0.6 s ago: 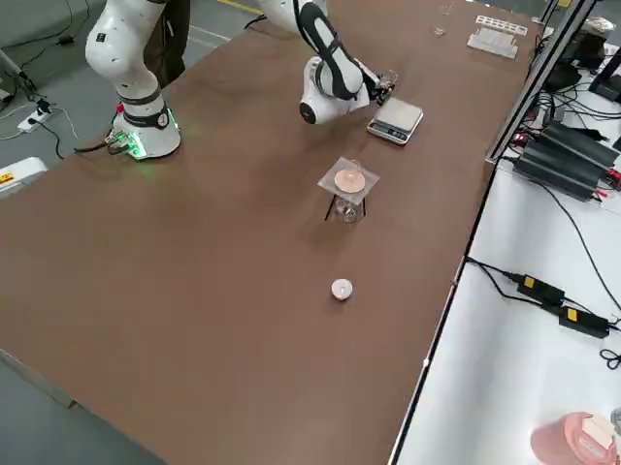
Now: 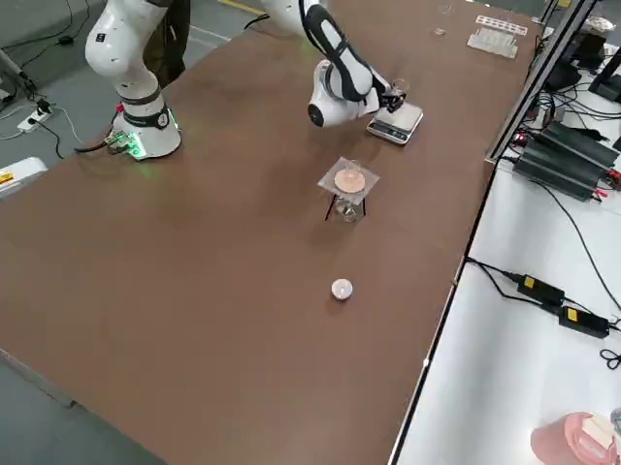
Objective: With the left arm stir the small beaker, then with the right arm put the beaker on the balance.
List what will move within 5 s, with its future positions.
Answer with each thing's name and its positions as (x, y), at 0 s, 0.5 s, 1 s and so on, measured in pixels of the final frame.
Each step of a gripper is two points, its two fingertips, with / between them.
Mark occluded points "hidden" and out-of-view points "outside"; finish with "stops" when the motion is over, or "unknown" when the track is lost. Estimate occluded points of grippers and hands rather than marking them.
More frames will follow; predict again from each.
small glass beaker: (398, 92) (399, 98) (399, 103) stops
black robot gripper: (406, 96)/(392, 88) (406, 101)/(393, 94) (407, 106)/(394, 99) (407, 110)/(393, 103) (406, 114)/(390, 104) (406, 117)/(387, 105) (402, 115)/(384, 102) (400, 111)/(384, 96) (400, 105)/(387, 90) (404, 94)/(393, 82) (402, 86)/(394, 76)

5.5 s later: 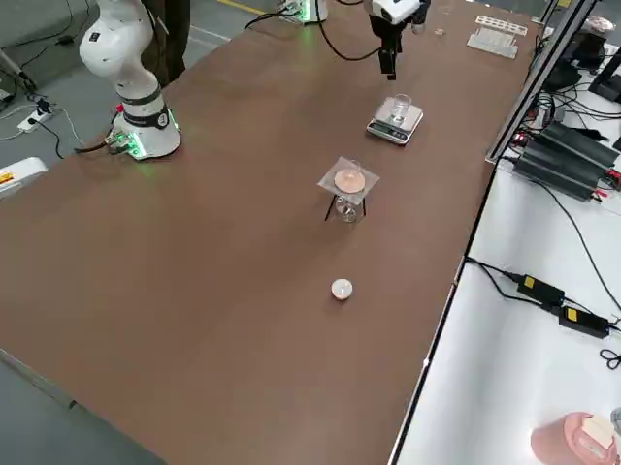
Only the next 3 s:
black robot gripper: (392, 79)/(386, 72) (374, 77)/(380, 58) (355, 68)/(370, 43) (332, 49)/(356, 28) (317, 53)/(344, 34) (304, 63)/(332, 44) (296, 69)/(325, 50)

